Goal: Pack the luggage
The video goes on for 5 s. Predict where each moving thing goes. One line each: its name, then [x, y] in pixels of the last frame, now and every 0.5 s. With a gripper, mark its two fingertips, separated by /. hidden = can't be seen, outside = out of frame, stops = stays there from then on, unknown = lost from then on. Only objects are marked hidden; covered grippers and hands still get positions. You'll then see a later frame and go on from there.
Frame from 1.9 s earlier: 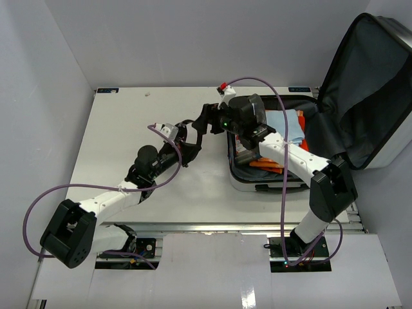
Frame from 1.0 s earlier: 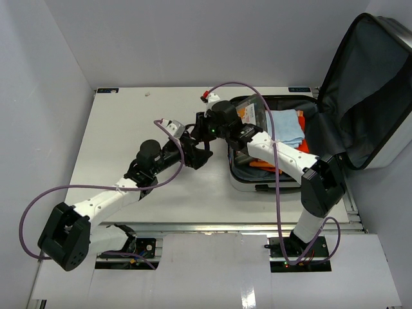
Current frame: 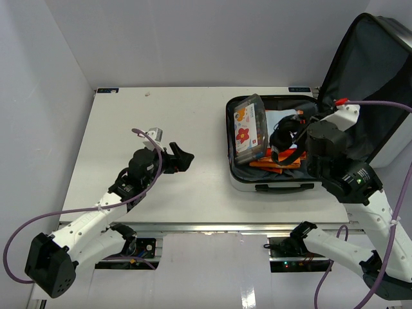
black headphones: [288, 139] [299, 155] [299, 161] [291, 159] [285, 156] [278, 153] [281, 154] [294, 154] [305, 154] [309, 154] [309, 154]
robot's left gripper: [176, 156]/[192, 155] [176, 157]/[193, 157] [177, 157]/[194, 157] [177, 157]/[194, 157] [178, 157]/[195, 158] [179, 157]/[195, 158] [179, 157]/[196, 159] [179, 157]/[196, 159] [180, 158]/[197, 160] [187, 158]/[202, 163] [203, 134]/[218, 136]
robot's right gripper: [301, 125]/[308, 128] [317, 146]/[323, 150] [322, 150]/[327, 155] [310, 151]/[315, 155] [289, 137]/[305, 146] [276, 131]/[290, 136] [284, 135]/[296, 139] [297, 134]/[306, 139] [292, 137]/[307, 144] [289, 134]/[306, 140] [287, 135]/[306, 139]

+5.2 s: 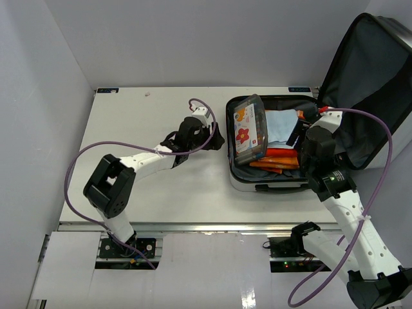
black headphones: [309, 154] [309, 154] [309, 154] [309, 154] [309, 154] [309, 154] [308, 153] [307, 148] [306, 145] hidden hidden
space-print hard-shell suitcase: [319, 115] [319, 115] [319, 115] [319, 115] [319, 115] [319, 114] [313, 114] [302, 113] [291, 114] [282, 120] [278, 126]
robot's left gripper: [210, 138]/[224, 140] [212, 136]/[225, 138] [220, 129]/[233, 131] [228, 135]/[233, 136] [229, 135]/[233, 136] [228, 135]/[233, 136] [227, 136]/[232, 136] [225, 138]/[229, 138] [223, 138]/[227, 139] stops
robot's right gripper: [296, 130]/[315, 136] [315, 124]/[335, 133] [334, 121]/[353, 132] [373, 116]/[390, 131] [394, 125]/[406, 140] [396, 126]/[399, 129] [379, 130]/[384, 133] [355, 121]/[363, 123] [316, 124]/[328, 124] [288, 140]/[302, 136] [297, 128]/[312, 132]

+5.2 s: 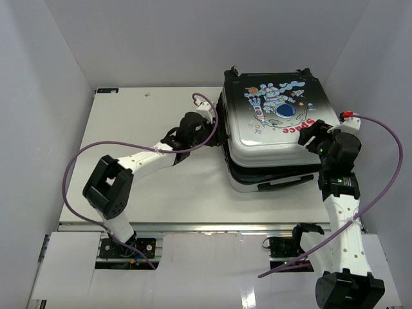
space-print hard-shell suitcase: [277, 129] [277, 129] [276, 129] [276, 129] [258, 128] [229, 129] [223, 129] stops
robot's left gripper: [221, 135]/[228, 136] [222, 132]/[231, 135] [218, 140]/[228, 142] [222, 144]/[228, 145] [206, 132]/[206, 132] [144, 103]/[158, 99] [146, 119]/[159, 116] [155, 149]/[166, 146] [178, 154]/[187, 150] [173, 166]/[182, 163] [182, 179]/[190, 174]
robot's right gripper: [303, 128]/[318, 134] [316, 130]/[332, 138] [326, 130]/[343, 140] [326, 131]/[344, 140] [316, 131]/[333, 138] [302, 129]/[318, 135] [293, 134]/[303, 139] [290, 138]/[299, 142] [291, 137]/[301, 142] [292, 136]/[303, 141] [294, 136]/[305, 141]

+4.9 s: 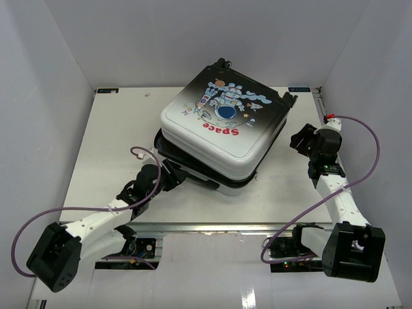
space-print hard-shell suitcase: [223, 127] [223, 127] [212, 127] [203, 127] [198, 126] [196, 123] [194, 119] [190, 114] [187, 110] [186, 110] [190, 113]
robot's left gripper: [179, 177]/[187, 172] [188, 178]/[195, 174] [180, 169]/[182, 168] [140, 149]/[143, 147] [141, 148]/[143, 146] [142, 147]/[145, 145] [144, 147]/[146, 145] [144, 147]/[147, 146] [144, 147]/[147, 146] [145, 147]/[148, 146] [150, 150]/[153, 149]
robot's right gripper: [293, 136]/[304, 141] [295, 136]/[306, 141] [292, 136]/[304, 140] [277, 140]/[284, 142] [269, 131]/[275, 132] [261, 131]/[268, 132] [261, 118]/[267, 119] [258, 106]/[265, 107] [250, 95]/[261, 95] [247, 100]/[257, 101] [236, 131]/[246, 132]

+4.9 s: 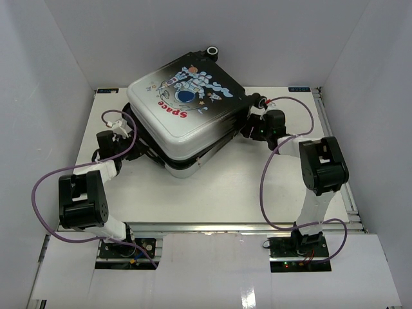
space-print hard-shell suitcase: [188, 113] [196, 114] [197, 118] [186, 123] [183, 124] [183, 126] [178, 130] [172, 134] [168, 135] stops
robot's left gripper: [147, 148]/[149, 147] [157, 153]/[159, 152] [159, 156]/[162, 155] [137, 158]/[140, 156] [118, 135]/[127, 130] [121, 140]/[126, 136] [156, 120]/[164, 121] [193, 145]/[201, 149] [173, 145]/[174, 145] [136, 154]/[136, 154] [157, 149]/[157, 149]
robot's right gripper: [240, 130]/[250, 132] [247, 129]/[256, 132] [267, 126]/[274, 132] [259, 115]/[264, 122] [242, 102]/[247, 108] [231, 117]/[236, 121] [229, 135]/[234, 138] [224, 154]/[229, 155] [215, 160]/[221, 160] [211, 158]/[217, 159] [212, 159]/[217, 159]

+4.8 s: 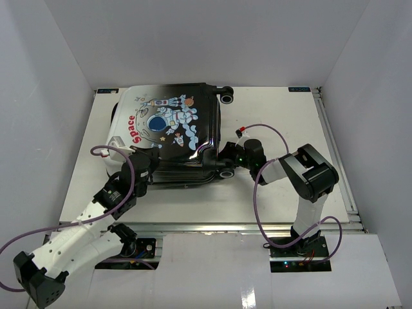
space-print hard-shell suitcase: [165, 136] [165, 135] [164, 135] [159, 130] [158, 127] [163, 126] [167, 125] stops
robot's left gripper: [157, 150]/[157, 150] [132, 159]/[132, 159] [143, 179]/[143, 179] [130, 168]/[130, 168] [125, 166]/[129, 163] [147, 172]/[161, 167] [161, 176]/[174, 173] [169, 180]/[181, 178] [177, 181]/[188, 181] [175, 178]/[187, 178] [177, 173]/[188, 173]
robot's right gripper: [212, 159]/[217, 159] [211, 159]/[217, 159] [212, 158]/[217, 159] [201, 161]/[208, 160] [202, 161]/[211, 159] [229, 153]/[246, 153] [230, 138]/[246, 127] [216, 166]/[224, 149] [208, 170]/[215, 153] [208, 166]/[213, 155] [206, 164]/[212, 154]

